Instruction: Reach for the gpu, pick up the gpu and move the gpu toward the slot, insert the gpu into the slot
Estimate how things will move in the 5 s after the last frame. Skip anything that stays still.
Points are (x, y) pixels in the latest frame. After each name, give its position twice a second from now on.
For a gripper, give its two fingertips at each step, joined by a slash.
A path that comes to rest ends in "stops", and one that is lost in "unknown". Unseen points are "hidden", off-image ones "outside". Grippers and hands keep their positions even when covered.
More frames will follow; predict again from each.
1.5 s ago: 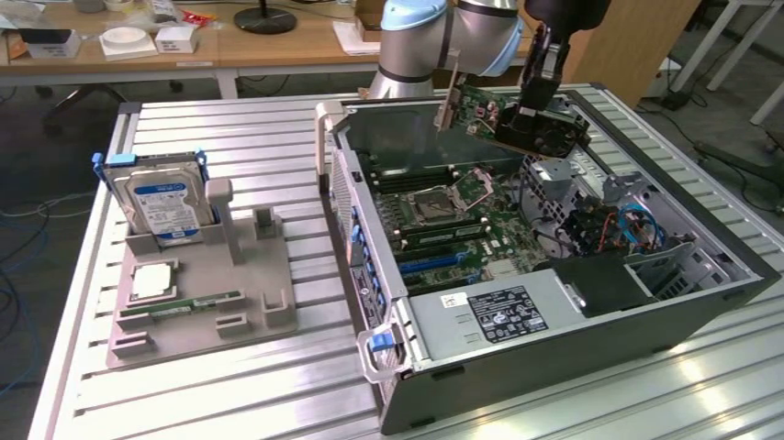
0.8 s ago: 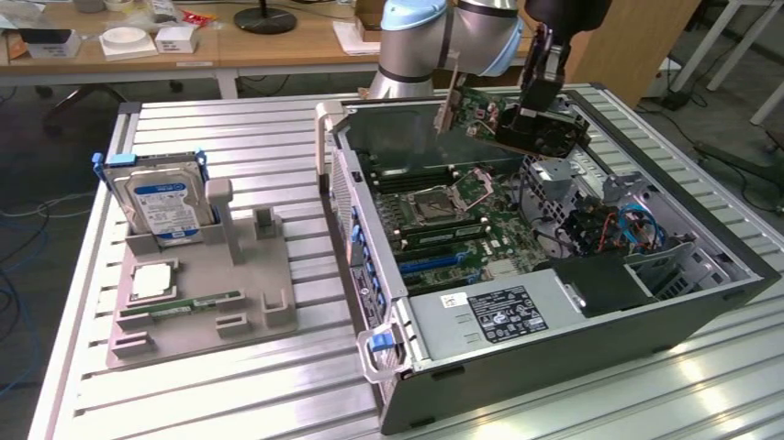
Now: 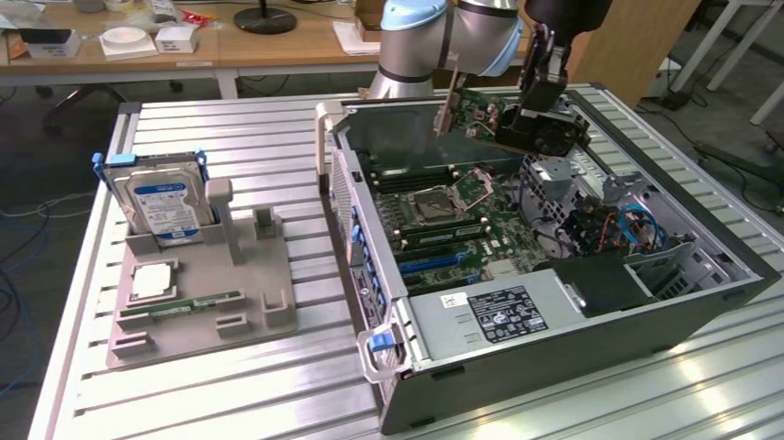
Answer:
green graphics card: (511, 120) (510, 120) (508, 121) (507, 122) (506, 122) (505, 123) (503, 123) (504, 125) (504, 126) (503, 130) (499, 135)
gripper: (519, 124)/(519, 132) (518, 124)/(519, 132) (518, 124)/(519, 132) (517, 124)/(519, 132) (516, 124)/(519, 132) (515, 124)/(519, 132) (514, 124)/(519, 132) (514, 125)/(519, 133) (514, 126)/(520, 135) (510, 131)/(515, 139) (507, 136)/(513, 144)

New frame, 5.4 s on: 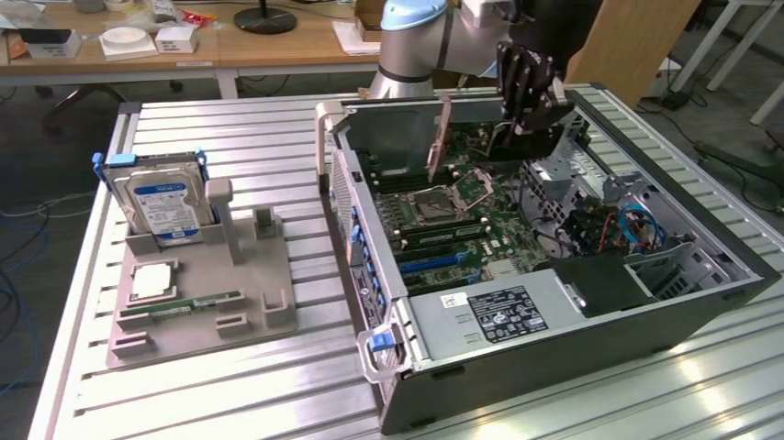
green graphics card: (496, 139) (492, 142) (491, 145) (494, 149) (486, 157) (482, 164) (477, 170) (473, 176) (472, 179) (472, 183) (472, 187)
gripper: (505, 139)/(511, 147) (499, 141)/(504, 150) (500, 145)/(505, 154) (501, 150)/(506, 159) (495, 156)/(500, 165) (491, 161)/(497, 170) (490, 167)/(496, 176) (482, 173)/(488, 182) (481, 177)/(486, 186) (481, 187)/(487, 196) (481, 187)/(487, 196)

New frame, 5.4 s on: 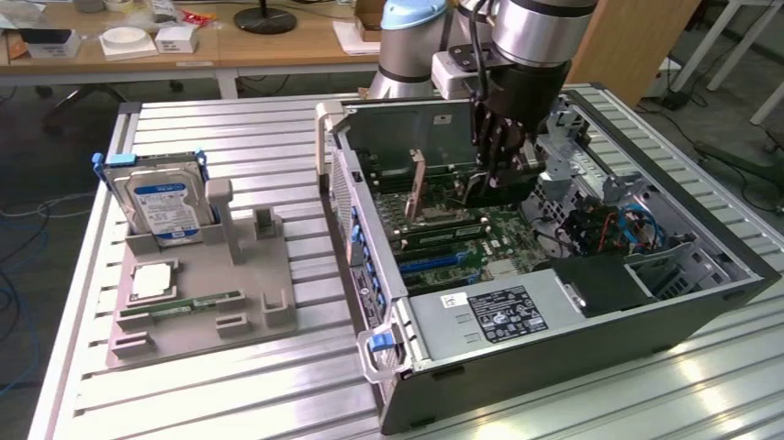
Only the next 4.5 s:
green graphics card: (472, 189) (469, 191) (466, 193) (465, 195) (460, 199) (459, 202) (458, 206) (456, 209) (454, 212) (452, 214)
gripper: (481, 187)/(487, 196) (481, 187)/(487, 196) (476, 189)/(481, 199) (476, 192)/(481, 202) (471, 195)/(476, 205) (470, 197)/(475, 207) (469, 202)/(473, 212) (466, 207)/(471, 216) (463, 209)/(467, 219) (462, 211)/(467, 221)

